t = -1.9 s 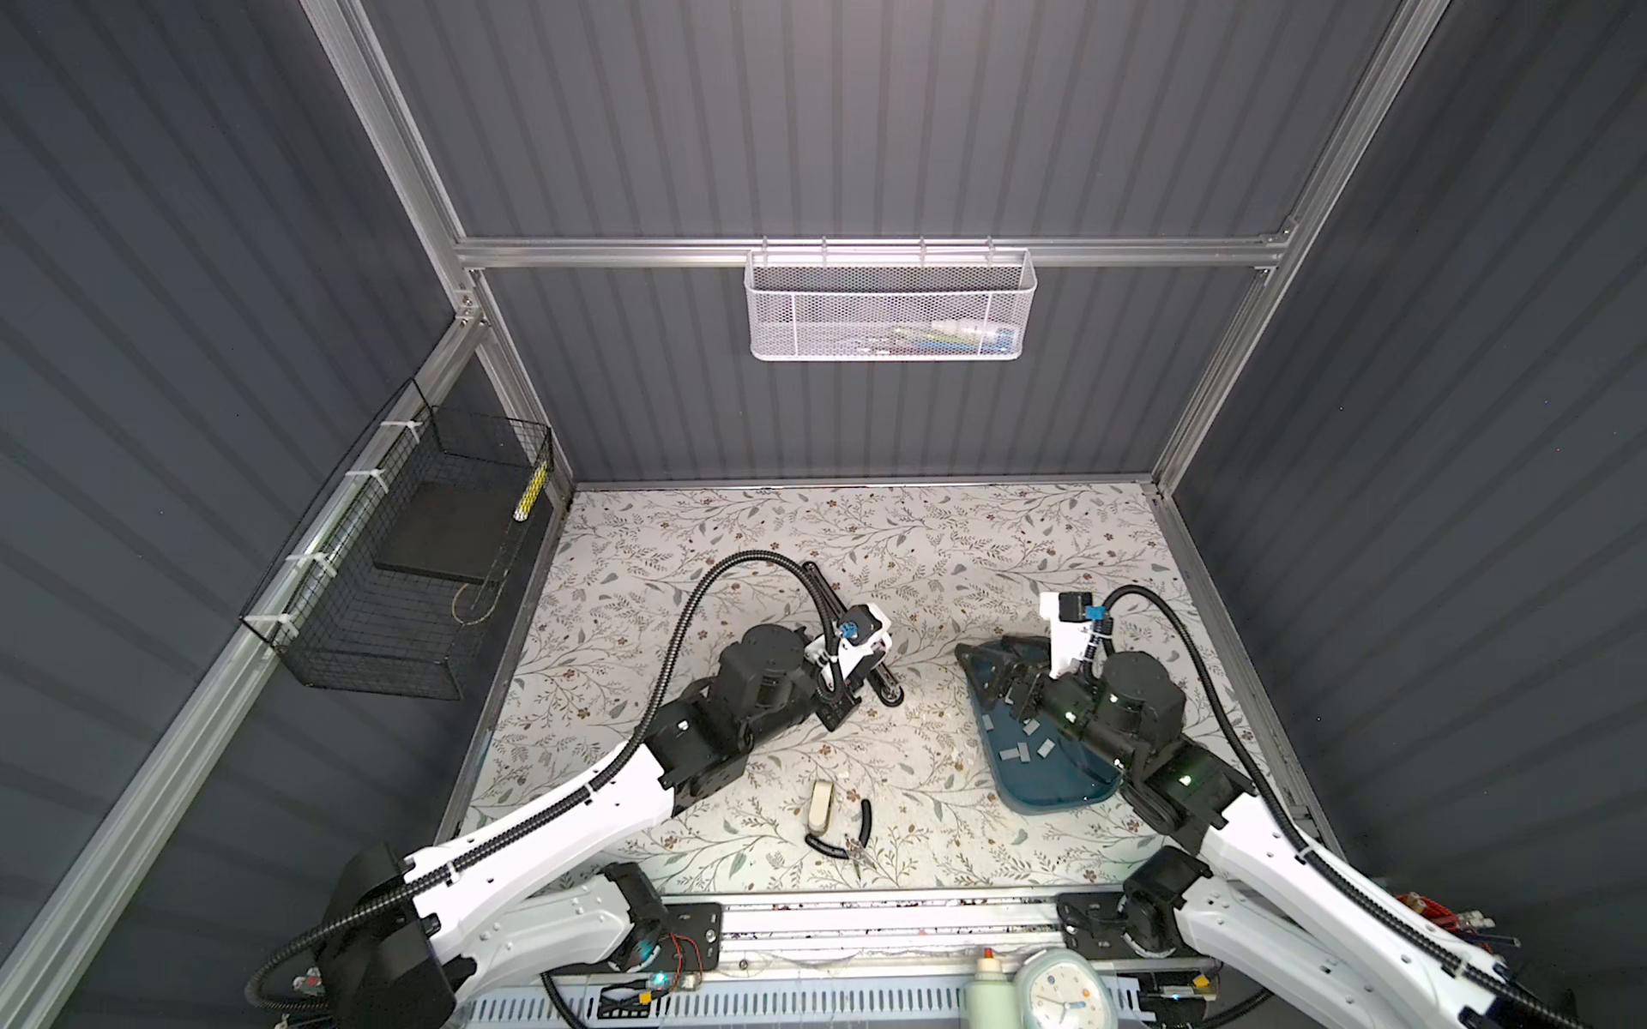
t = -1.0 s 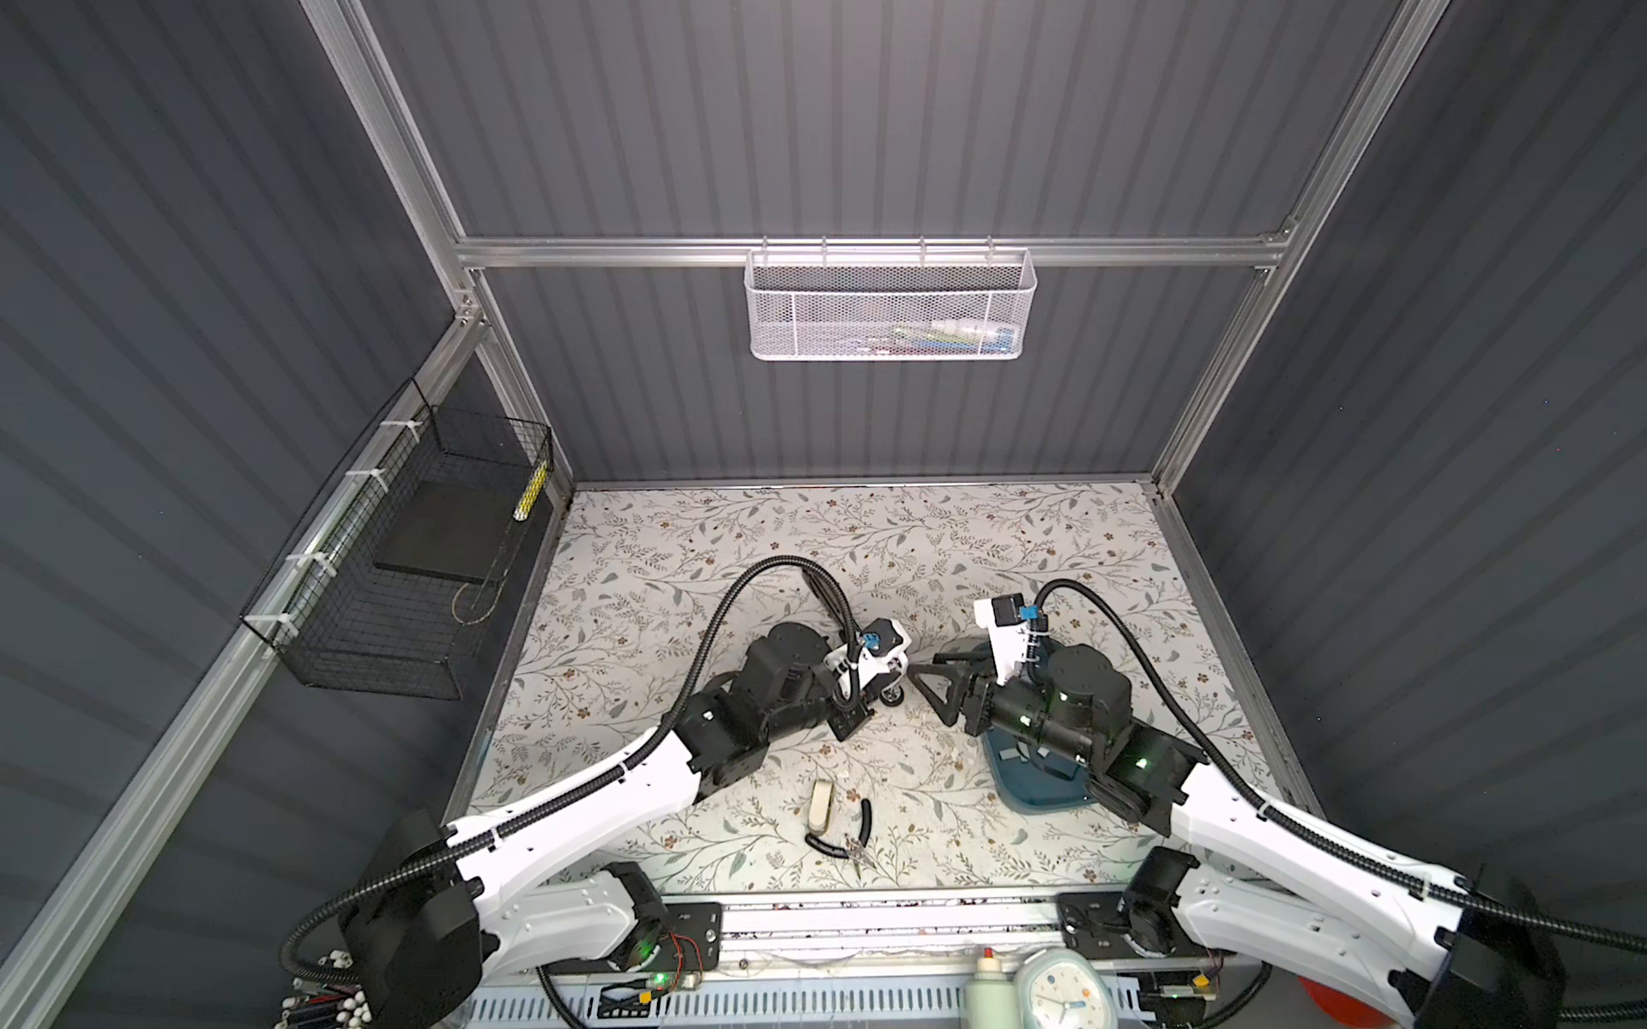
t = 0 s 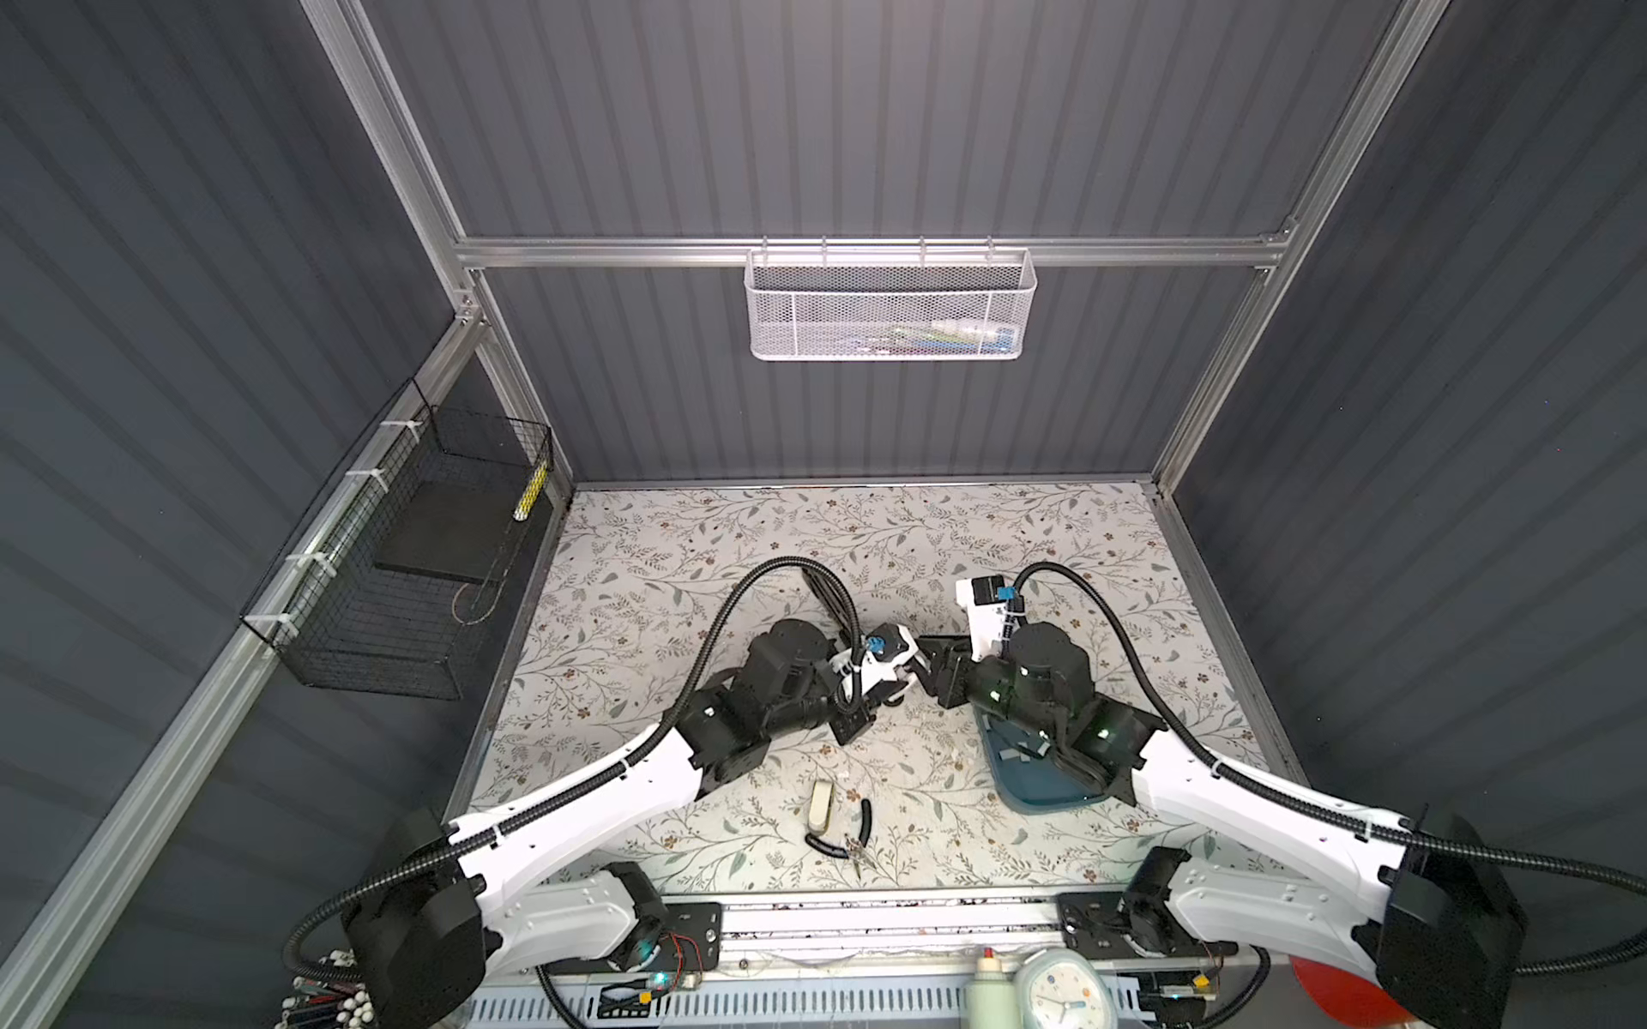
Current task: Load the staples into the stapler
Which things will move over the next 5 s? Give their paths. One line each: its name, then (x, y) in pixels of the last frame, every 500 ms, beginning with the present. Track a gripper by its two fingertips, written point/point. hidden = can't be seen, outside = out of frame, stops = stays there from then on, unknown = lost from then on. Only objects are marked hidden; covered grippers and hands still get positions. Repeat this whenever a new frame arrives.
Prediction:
small pink stapler: (914, 666) (902, 665) (891, 663) (884, 661) (893, 671) (913, 698) (918, 712) (917, 717) (918, 713) (910, 672) (890, 643)
robot's left gripper: (896, 669)/(905, 685) (880, 666)/(889, 682) (871, 657)/(882, 673) (869, 650)/(880, 666) (888, 668)/(897, 685) (918, 698)/(922, 716) (927, 715)/(929, 734) (928, 716)/(930, 736) (916, 688)/(927, 735) (823, 616)/(879, 671) (710, 617)/(787, 631)
robot's right gripper: (901, 644)/(918, 641) (894, 640)/(915, 636) (883, 649)/(910, 642) (882, 658)/(910, 646) (943, 684)/(972, 662) (914, 746)/(933, 695) (904, 751)/(914, 712) (903, 752)/(909, 722) (902, 744)/(907, 722) (903, 681)/(915, 668) (851, 675)/(865, 664)

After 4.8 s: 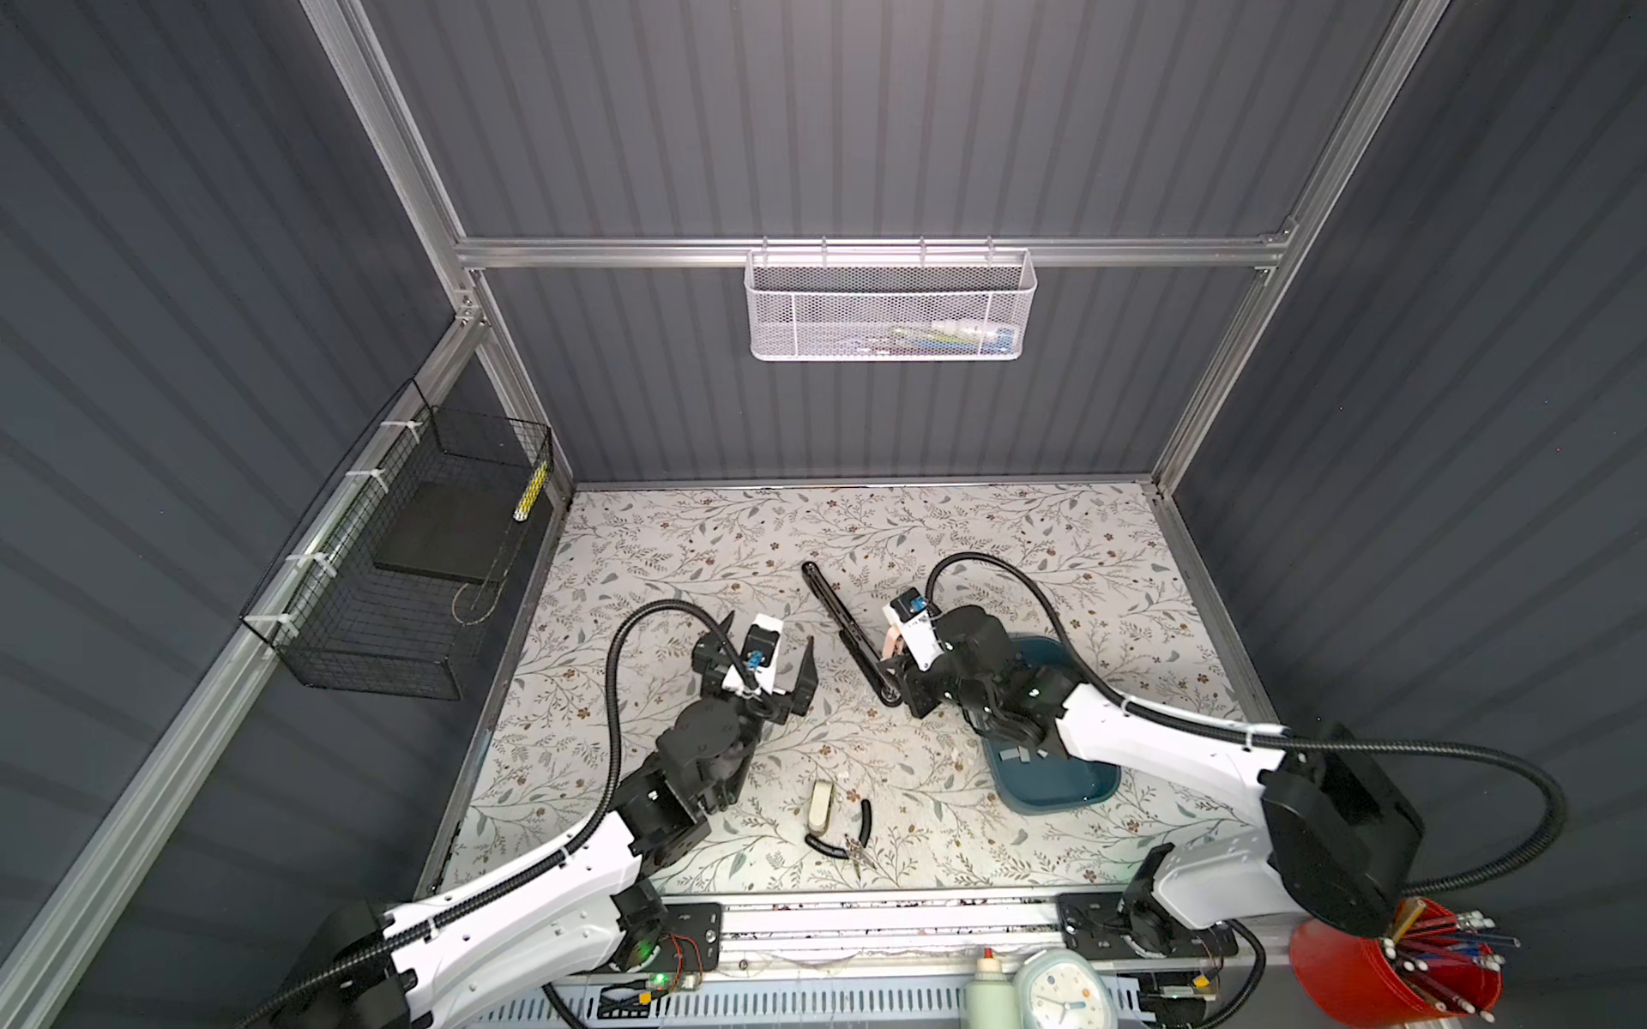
small pink stapler: (890, 643) hidden hidden (865, 666) stops
robot's left gripper: (736, 614)/(809, 639) (708, 617)/(786, 631) (706, 616)/(784, 629) (705, 616)/(783, 629) (708, 615)/(786, 630) (757, 601)/(827, 634) (845, 542)/(886, 610) (835, 706)/(808, 765) (833, 753)/(794, 790) (834, 780)/(799, 804) (826, 789)/(806, 802)
robot's right gripper: (879, 668)/(893, 657) (839, 679)/(853, 668) (837, 685)/(851, 675) (856, 679)/(871, 670) (847, 688)/(876, 669) (848, 676)/(888, 652) (880, 660)/(928, 639) (949, 648)/(1003, 635) (965, 648)/(1022, 635) stops

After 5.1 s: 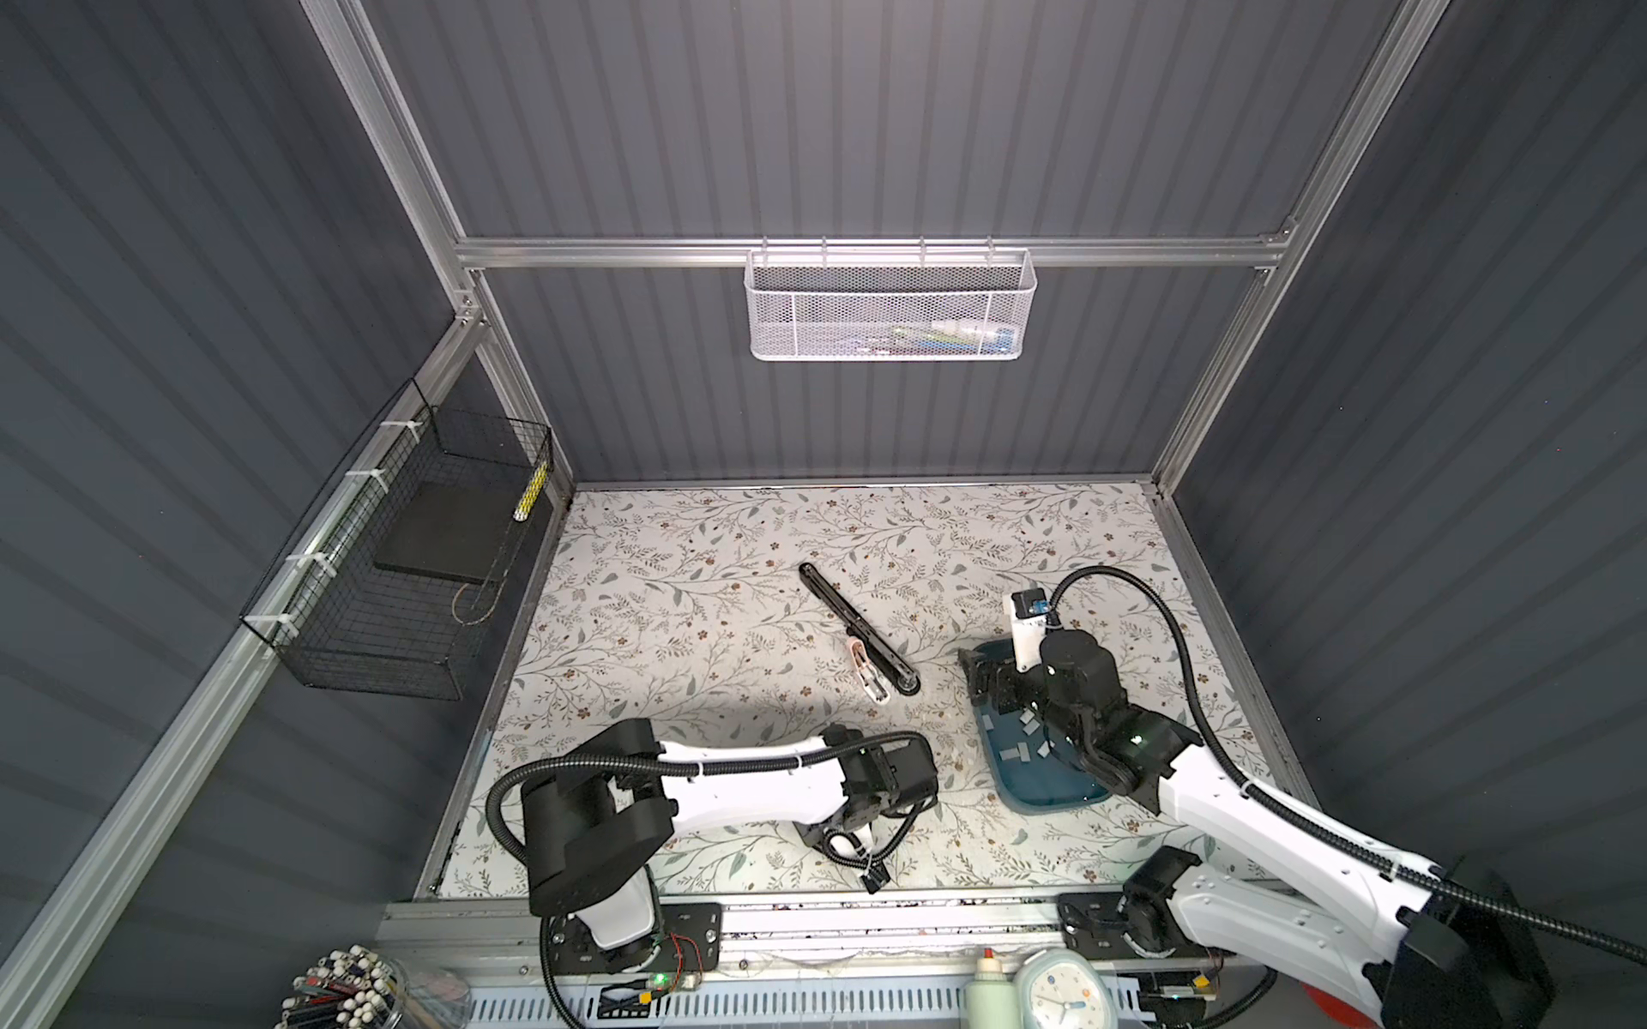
robot's left gripper: (827, 788)/(804, 804) (833, 803)/(809, 819) (830, 804)/(816, 812) (865, 726)/(854, 739) (927, 644)/(930, 662) (848, 649)/(859, 662) (858, 657)/(869, 671) (870, 673)/(880, 687) (863, 665)/(873, 678) stops
robot's right gripper: (961, 652)/(1017, 637) (960, 653)/(1017, 638) (959, 654)/(1015, 639) (970, 648)/(1030, 639) (977, 634)/(1035, 640) (959, 629)/(1014, 630) (910, 647)/(948, 642) (887, 647)/(914, 642) stops

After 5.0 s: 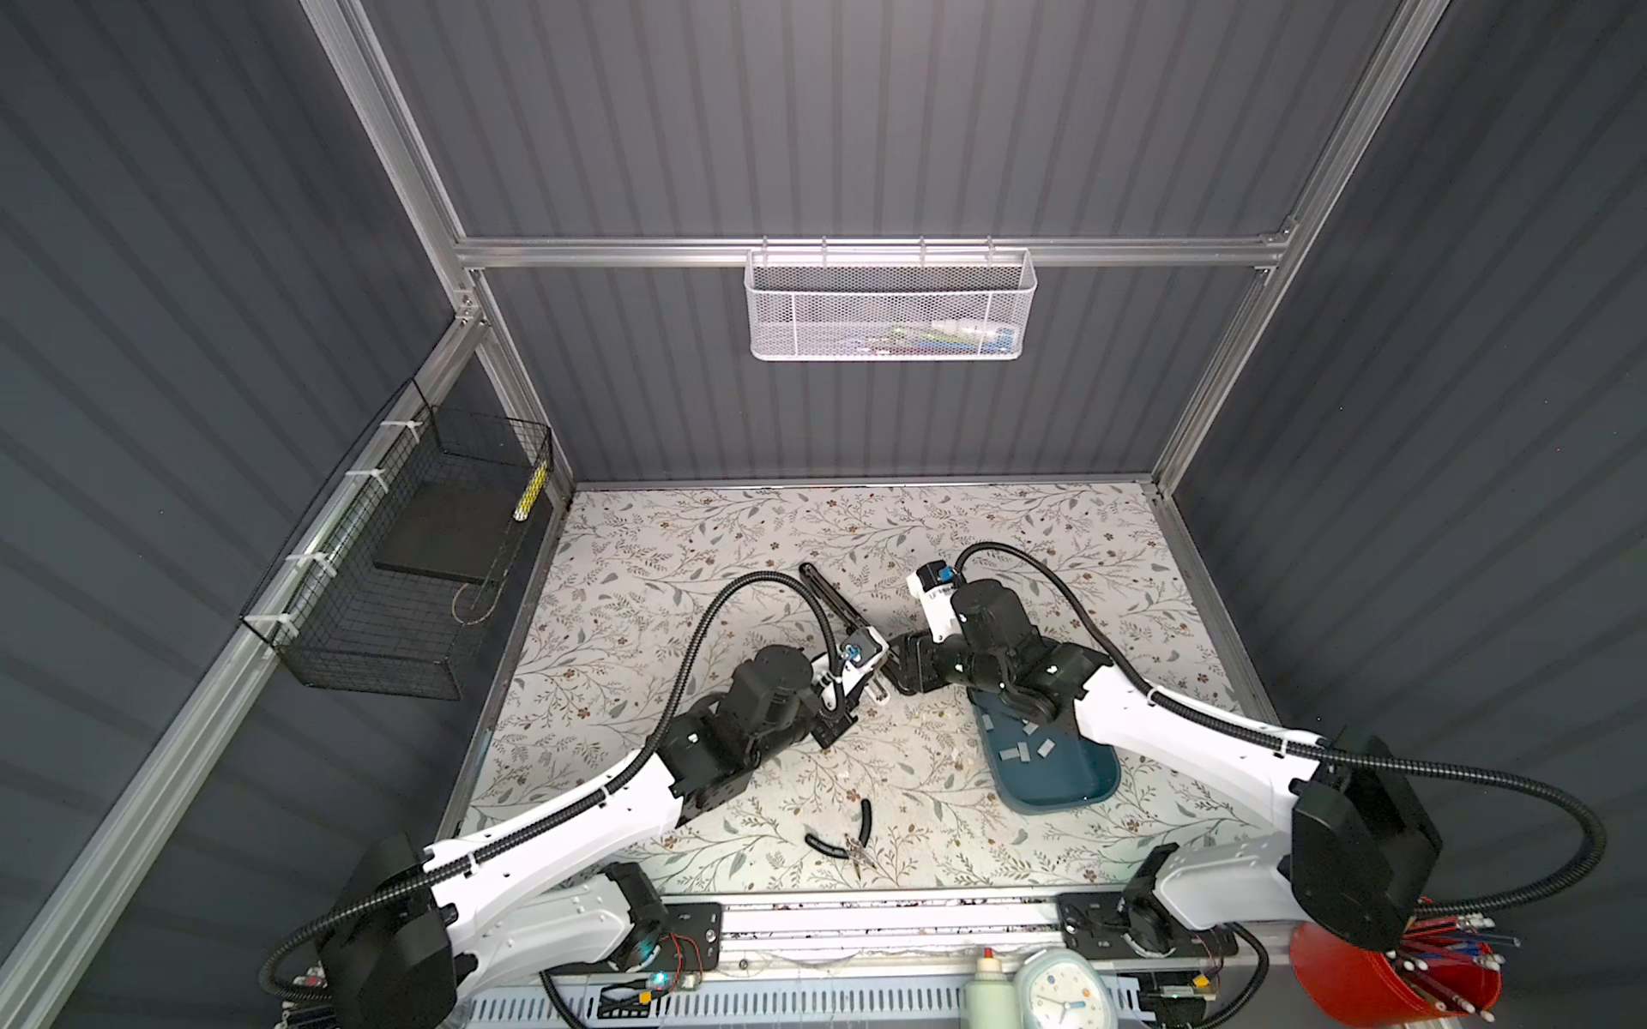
small beige stapler: (875, 666) (878, 666) (878, 666) (878, 666) (872, 669) (867, 674) (867, 677) (889, 702) (897, 720) (902, 736) (906, 749)
robot's left gripper: (858, 660)/(869, 674) (859, 663)/(870, 676) (855, 666)/(866, 679) (854, 665)/(865, 679) (851, 670)/(861, 683) (843, 670)/(854, 684) (854, 667)/(865, 682) (876, 693)/(885, 711) (899, 715)/(904, 734) (909, 733)/(912, 753) (913, 740)/(915, 760)
robot's right gripper: (879, 651)/(906, 643) (898, 652)/(924, 641) (868, 653)/(894, 644) (866, 651)/(893, 641) (869, 645)/(896, 637) (870, 651)/(899, 639) (909, 675)/(935, 659) (919, 713)/(957, 665) (908, 761)/(926, 703) (909, 768)/(923, 713) (906, 768)/(913, 729)

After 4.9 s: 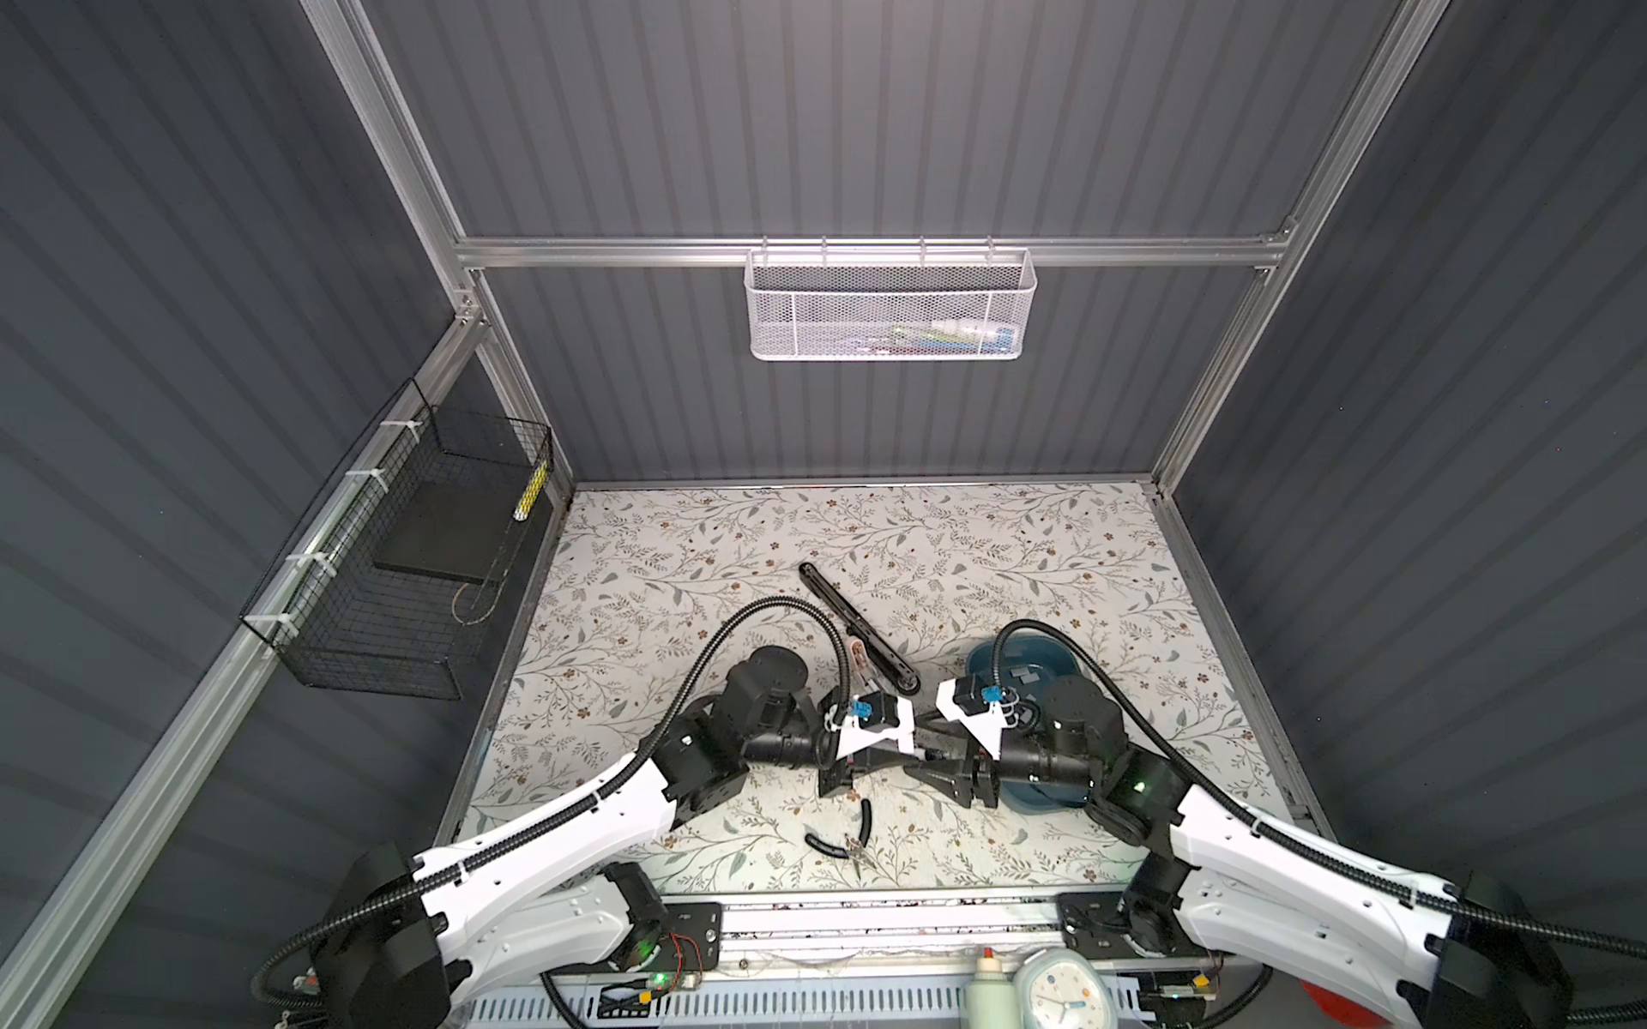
small beige stapler: (906, 749) (906, 749) (905, 716) (895, 677) (858, 659) (841, 676) hidden hidden (844, 702) stops
robot's left gripper: (914, 739)/(915, 759) (913, 741)/(915, 760) (908, 737)/(911, 756) (831, 640)/(881, 702) (687, 629)/(767, 634) (677, 633)/(756, 632) (680, 638)/(758, 635) (674, 637)/(745, 621) (748, 602)/(810, 596) (809, 557)/(863, 567) (815, 538)/(867, 551)
robot's right gripper: (906, 768)/(915, 724) (908, 768)/(912, 742) (903, 763)/(906, 739) (899, 707)/(908, 692) (852, 683)/(865, 674) (831, 700)/(846, 693) (831, 694)/(847, 688) (828, 694)/(859, 683) (924, 641)/(973, 635) (952, 664)/(1000, 658) (950, 675)/(997, 669)

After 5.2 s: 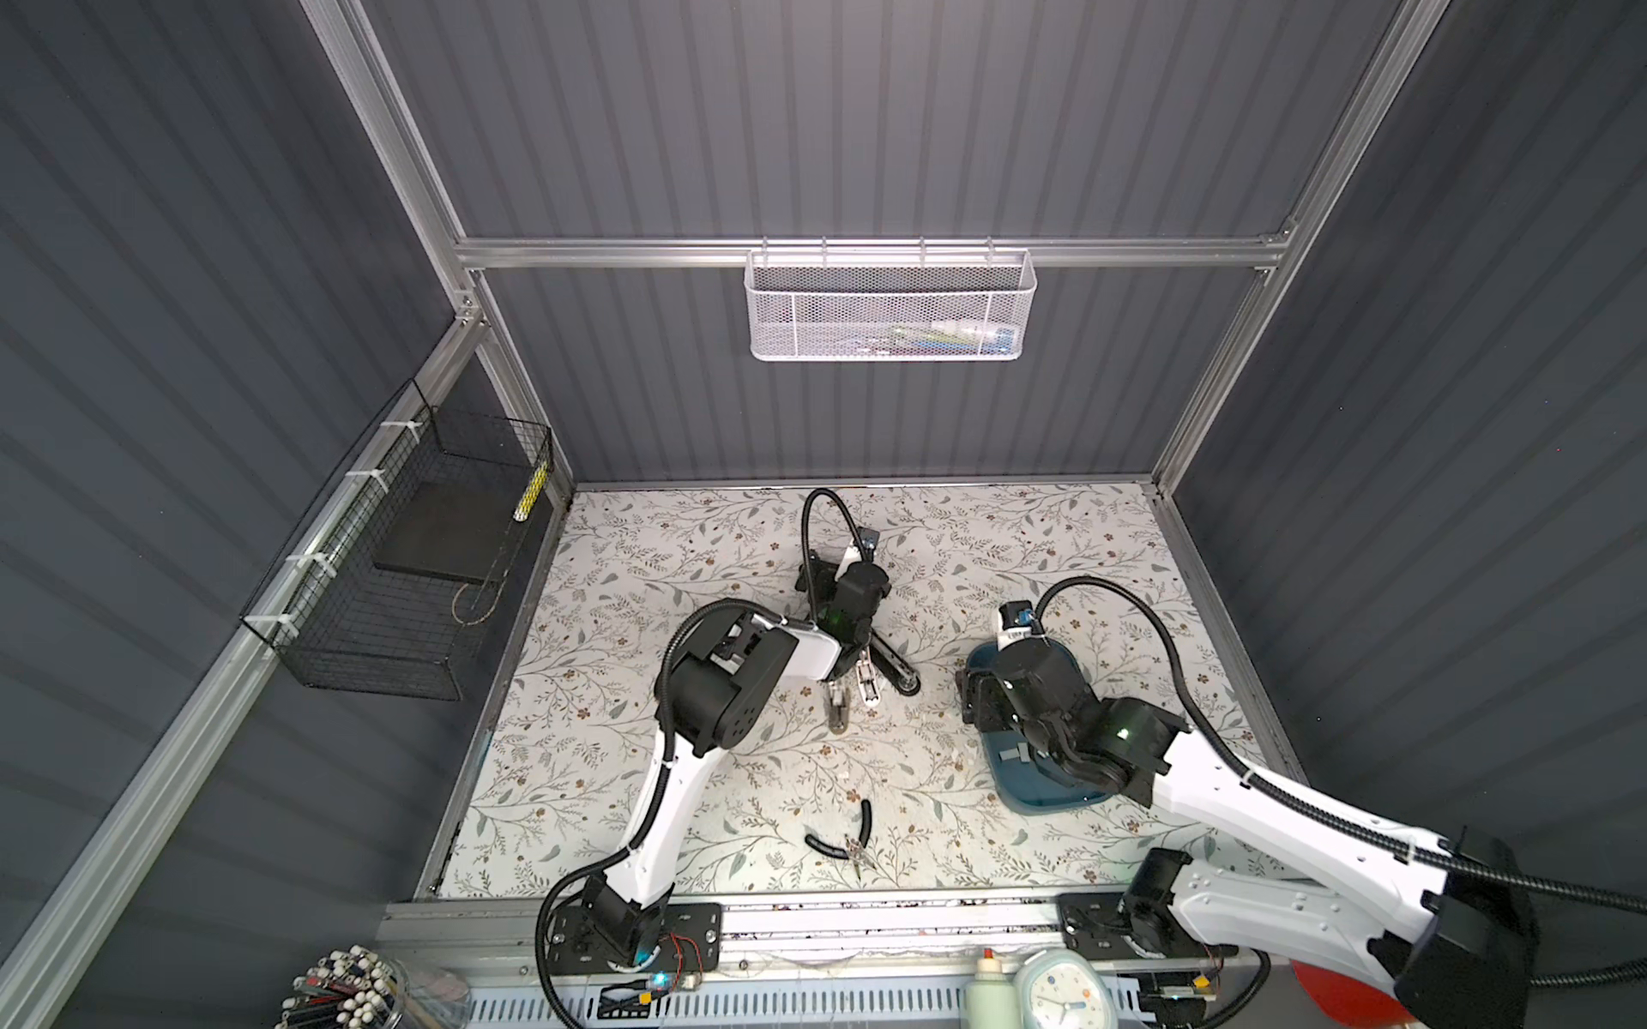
small beige stapler: (836, 700) (817, 695) (809, 696) (800, 697) (801, 694) (802, 691) (805, 686) (811, 680) stops
robot's left gripper: (810, 551)/(861, 563) (782, 562)/(837, 564) (750, 525)/(810, 520) (728, 561)/(777, 556) (729, 576)/(780, 575) (725, 577)/(779, 576) (738, 575)/(794, 575) (780, 556)/(831, 555) (774, 548)/(827, 543) stops
robot's right gripper: (958, 675)/(1005, 671) (964, 680)/(1013, 676) (912, 694)/(948, 683) (828, 704)/(857, 693) (811, 707)/(833, 699) (815, 706)/(826, 703) (822, 701)/(828, 700) (829, 691)/(835, 690) stops

